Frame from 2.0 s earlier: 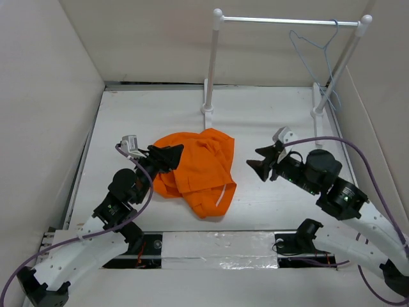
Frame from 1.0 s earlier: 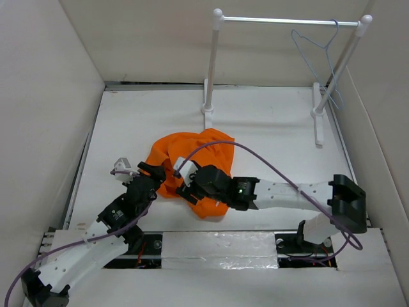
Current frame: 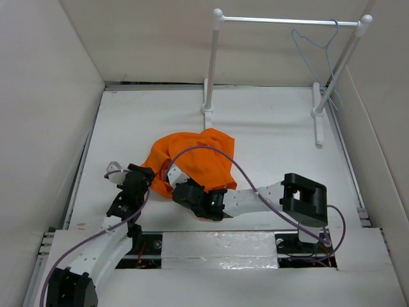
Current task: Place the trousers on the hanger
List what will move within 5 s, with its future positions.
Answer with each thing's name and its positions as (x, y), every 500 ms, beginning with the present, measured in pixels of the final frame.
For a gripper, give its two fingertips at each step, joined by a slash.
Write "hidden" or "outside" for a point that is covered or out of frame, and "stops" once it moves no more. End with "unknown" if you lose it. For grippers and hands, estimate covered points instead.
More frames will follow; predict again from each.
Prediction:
orange trousers: (194, 168) (195, 168) (217, 164) (223, 166) (200, 166) (214, 157) (215, 155) (215, 155) (217, 155) (221, 155) (212, 150)
robot's left gripper: (142, 178)/(149, 169) (151, 173)/(152, 171) (141, 137)/(142, 136) (125, 136)/(126, 134) (96, 119)/(98, 117) (147, 92)/(152, 89) (172, 150)/(180, 147) (165, 174)/(173, 171) (165, 169)/(167, 169) (122, 120)/(123, 118) (121, 120)/(132, 110)
robot's right gripper: (186, 181)/(186, 181) (226, 143)/(226, 143) (281, 134)/(281, 134) (304, 142)/(304, 142) (314, 138)/(314, 138) (303, 126)/(303, 126) (276, 125)/(290, 124) (252, 151)/(252, 151) (254, 152)/(254, 152) (252, 152)/(252, 152) (249, 158)/(249, 158)

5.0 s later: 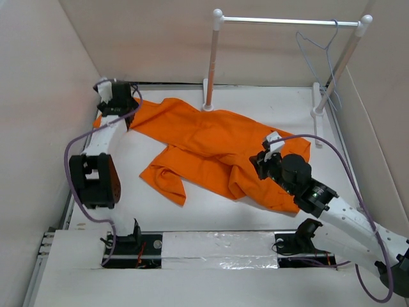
orange trousers: (212, 150) (211, 149) (211, 149) (211, 149) (203, 148) (198, 152) stops
robot's left gripper: (117, 115)/(129, 105) (152, 173)/(154, 170) (140, 181)/(144, 176) (143, 173)/(144, 172) (105, 128)/(107, 126) (79, 122)/(81, 120) (82, 147)/(91, 137) (179, 142)/(184, 140) (218, 186)/(230, 188) (226, 192)/(237, 196) (234, 191)/(236, 192)
robot's right gripper: (249, 157)/(249, 157) (245, 161)/(245, 161) (245, 161)/(245, 161) (246, 161)/(246, 161) (250, 160)/(250, 160) (253, 160)/(255, 159) (257, 160)/(266, 156) (278, 153)/(278, 153) (305, 153)/(322, 161) (298, 151)/(311, 158) (301, 144)/(301, 144)

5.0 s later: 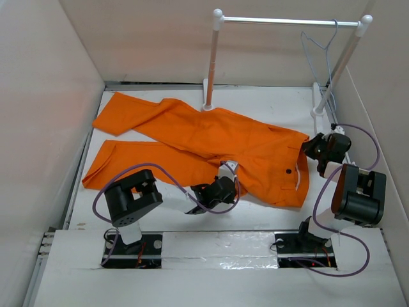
robot's left gripper: (234, 191)/(236, 192) (226, 203)/(228, 204) (220, 195)/(229, 198) (212, 173)/(222, 175) (208, 177)/(217, 179) (211, 178)/(220, 181) (203, 192)/(212, 193) (198, 195)/(209, 194) (198, 194)/(207, 192) (189, 198)/(198, 195) (187, 189)/(197, 188)
robot's right gripper: (301, 144)/(301, 144) (310, 128)/(310, 128) (309, 118)/(321, 125) (298, 164)/(305, 167) (289, 173)/(298, 179) (284, 146)/(291, 150) (307, 171)/(315, 177) (304, 173)/(305, 174) (319, 162)/(319, 162) (331, 170)/(333, 172) (317, 160)/(318, 160)

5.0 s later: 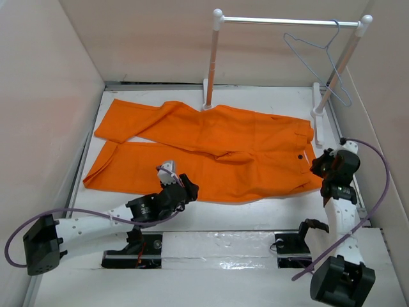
orange trousers: (201, 153) (201, 153) (201, 153) (201, 153) (201, 153) (203, 154) (208, 157) stops
robot's left gripper: (187, 188)/(197, 186) (144, 156)/(152, 148) (128, 111)/(135, 103) (109, 118)/(117, 111) (109, 106)/(121, 99) (117, 110)/(120, 108) (109, 114)/(110, 113) (104, 114)/(111, 107) (119, 134)/(122, 132) (117, 153)/(126, 149) (124, 152)/(131, 149)
robot's right gripper: (314, 160)/(314, 160) (289, 170)/(289, 170) (254, 176)/(254, 176) (206, 165)/(211, 160) (181, 146)/(189, 139) (193, 145)/(193, 145) (201, 147)/(202, 146) (196, 149)/(207, 140) (216, 165)/(216, 165) (219, 166)/(223, 163) (217, 171)/(220, 167)

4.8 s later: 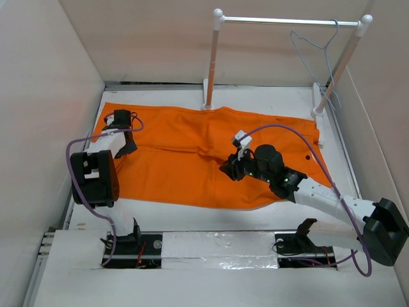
robot's left gripper: (120, 156)/(128, 153) (122, 152)/(124, 151) (107, 140)/(109, 139) (91, 141)/(98, 139) (101, 162)/(102, 161) (98, 196)/(101, 187) (94, 196)/(96, 184) (95, 189)/(97, 179) (99, 182)/(99, 180) (97, 148)/(98, 146) (108, 145)/(109, 144)
robot's right gripper: (218, 168)/(221, 164) (217, 171)/(220, 167) (217, 170)/(220, 167) (217, 170)/(221, 167) (220, 167)/(220, 167) (223, 164)/(224, 162) (221, 165)/(223, 164) (220, 167)/(222, 166) (223, 164)/(223, 164) (266, 156)/(266, 156) (313, 169)/(323, 178)

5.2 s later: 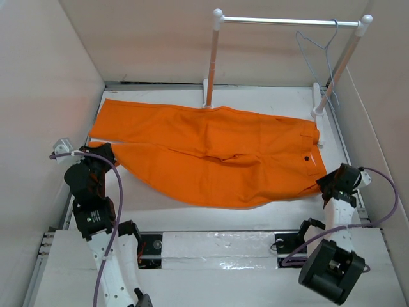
orange trousers: (212, 153) (212, 154) (218, 159) (219, 156) (220, 148) (220, 143) (221, 139) stops
blue wire hanger: (319, 63) (318, 63) (320, 62) (317, 63) (318, 63) (316, 62) (315, 58) (312, 52) (312, 52) (315, 55) (320, 60)
robot's left gripper: (106, 144)/(108, 143) (101, 145)/(103, 143) (94, 141)/(96, 139) (96, 145)/(97, 143) (97, 151)/(98, 149) (97, 130)/(98, 128) (103, 112)/(104, 110) (112, 98)/(115, 96) (107, 117)/(118, 107) (107, 143)/(117, 132) (115, 156)/(125, 145)
robot's right gripper: (323, 182)/(330, 192) (326, 187)/(326, 187) (355, 179)/(355, 179) (357, 162)/(357, 162) (349, 134)/(349, 134) (340, 119)/(340, 119) (335, 119)/(335, 119) (331, 119)/(335, 121) (309, 117)/(323, 130) (299, 151)/(309, 160) (308, 158)/(315, 169)

